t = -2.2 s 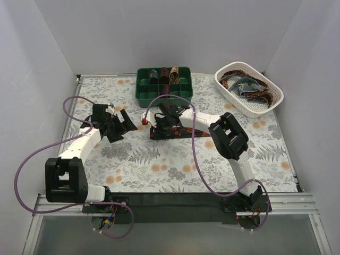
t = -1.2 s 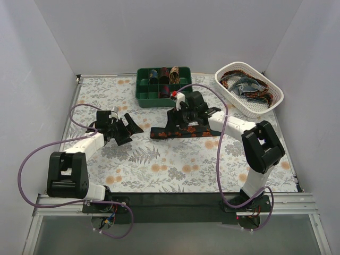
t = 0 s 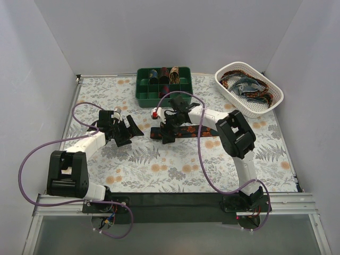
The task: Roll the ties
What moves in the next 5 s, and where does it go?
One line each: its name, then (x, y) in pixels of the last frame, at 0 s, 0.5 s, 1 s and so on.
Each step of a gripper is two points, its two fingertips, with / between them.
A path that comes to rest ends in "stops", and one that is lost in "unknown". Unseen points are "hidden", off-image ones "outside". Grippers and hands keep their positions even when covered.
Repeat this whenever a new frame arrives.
robot's left gripper: (131, 142)/(143, 134) (131, 142)/(143, 134) (131, 142)/(143, 134) (134, 139)/(146, 132) (140, 138)/(151, 130) (143, 137)/(155, 130) (146, 136)/(157, 129) (153, 134)/(164, 128) (157, 133)/(165, 128) (159, 132)/(163, 131) (153, 133)/(157, 131)
robot's right gripper: (163, 142)/(164, 130) (163, 138)/(163, 131) (163, 140)/(164, 129) (165, 119)/(172, 114) (162, 125)/(169, 125) (163, 128)/(168, 129) (167, 130)/(169, 130) (168, 131)/(170, 131) (168, 131)/(170, 131) (168, 130)/(171, 131) (182, 128)/(189, 128)

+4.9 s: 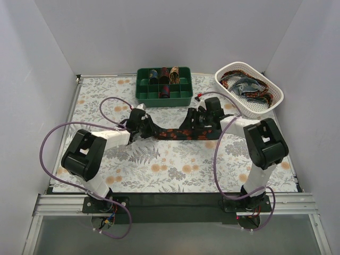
dark tie with orange flowers: (187, 134) (171, 132) (161, 132) (164, 133) (166, 134) (169, 135) (171, 135) (172, 136) (176, 136) (179, 136) (180, 136)
robot's left gripper: (154, 133)/(158, 131) (135, 131)/(140, 131) (129, 128)/(134, 128) (135, 130)/(139, 131) (141, 131)/(149, 135) (144, 131)/(155, 136) (148, 133)/(154, 136) (151, 135)/(158, 140) (156, 135)/(166, 140) (161, 137)/(171, 143) (163, 136)/(175, 142)
robot's right gripper: (179, 128)/(186, 129) (193, 134)/(201, 134) (195, 134)/(204, 134) (194, 135)/(206, 135) (196, 138)/(207, 138) (197, 137)/(208, 137) (196, 136)/(205, 136) (192, 135)/(199, 136) (193, 133)/(200, 133) (193, 127)/(200, 127) (192, 126)/(201, 125)

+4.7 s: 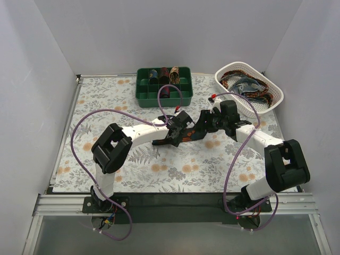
dark tie with orange flowers: (179, 136) (180, 135) (180, 135) (180, 135) (180, 135) (180, 135) (180, 135) (180, 136) (180, 136) (175, 141) (172, 142)
robot's left gripper: (161, 138)/(172, 143) (164, 134)/(178, 139) (150, 124)/(166, 123) (142, 142)/(155, 138) (147, 142)/(159, 138) (149, 144)/(161, 139) (154, 142)/(165, 137) (159, 140)/(167, 135) (161, 139)/(165, 137) (153, 142)/(158, 140) (149, 143)/(154, 141)
robot's right gripper: (193, 128)/(200, 127) (191, 124)/(200, 120) (184, 125)/(193, 115) (170, 132)/(177, 128) (167, 134)/(173, 132) (169, 137)/(173, 136) (169, 136)/(173, 136) (170, 136)/(173, 137) (170, 136)/(173, 137) (180, 132)/(185, 132) (186, 143)/(189, 143)

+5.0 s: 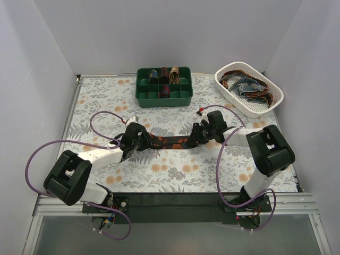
dark tie with orange flowers: (172, 142) (169, 142) (160, 138) (160, 138) (164, 138) stops
robot's left gripper: (148, 143)/(153, 141) (144, 143)/(149, 140) (135, 135)/(141, 134) (135, 132)/(140, 133) (144, 134)/(151, 136) (152, 138)/(163, 142) (157, 137)/(171, 142) (152, 130)/(170, 130) (135, 141)/(149, 136) (141, 141)/(154, 136) (145, 142)/(157, 137)
robot's right gripper: (186, 143)/(189, 143) (186, 145)/(189, 145) (189, 137)/(196, 137) (193, 137)/(201, 136) (194, 137)/(202, 136) (196, 138)/(203, 138) (195, 137)/(203, 137) (189, 137)/(196, 136) (168, 135)/(175, 135) (163, 134)/(168, 134) (164, 132)/(166, 132)

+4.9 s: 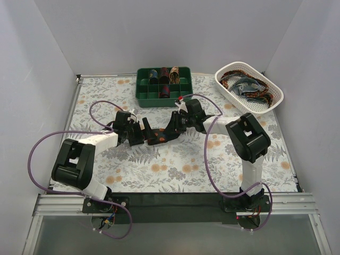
robot's left gripper: (144, 142)/(156, 137) (143, 141)/(155, 137) (142, 124)/(158, 129) (152, 124)/(165, 137) (152, 124)/(163, 140) (156, 126)/(165, 142) (157, 127)/(166, 144) (157, 128)/(166, 144) (157, 129)/(166, 143) (158, 133)/(164, 142) (155, 133)/(162, 143)
robot's right gripper: (163, 132)/(166, 132) (164, 131)/(168, 131) (176, 124)/(185, 123) (186, 132)/(198, 128) (183, 127)/(190, 125) (178, 125)/(180, 125) (175, 128)/(176, 128) (175, 130)/(176, 130) (175, 132)/(176, 132) stops

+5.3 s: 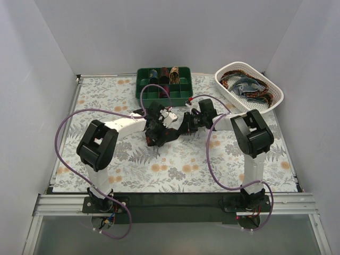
dark tie with orange flowers: (161, 137) (161, 135) (160, 135) (160, 135) (160, 135) (160, 135) (161, 134) (161, 134) (163, 137) (153, 137) (144, 137)
robot's left gripper: (152, 132)/(163, 145) (153, 114)/(170, 122) (133, 128)/(151, 124) (139, 140)/(154, 133) (142, 142)/(156, 135) (146, 141)/(158, 132) (150, 139)/(160, 131) (155, 139)/(159, 135) (156, 141)/(159, 139) (145, 140)/(149, 138) (131, 137)/(136, 137)
robot's right gripper: (176, 133)/(177, 133) (171, 124)/(176, 123) (158, 128)/(164, 127) (159, 131)/(162, 131) (159, 131)/(161, 131) (159, 132)/(160, 132) (159, 131)/(161, 131) (161, 131)/(163, 131) (168, 128)/(173, 127) (176, 134)/(182, 133) (181, 137)/(187, 136)

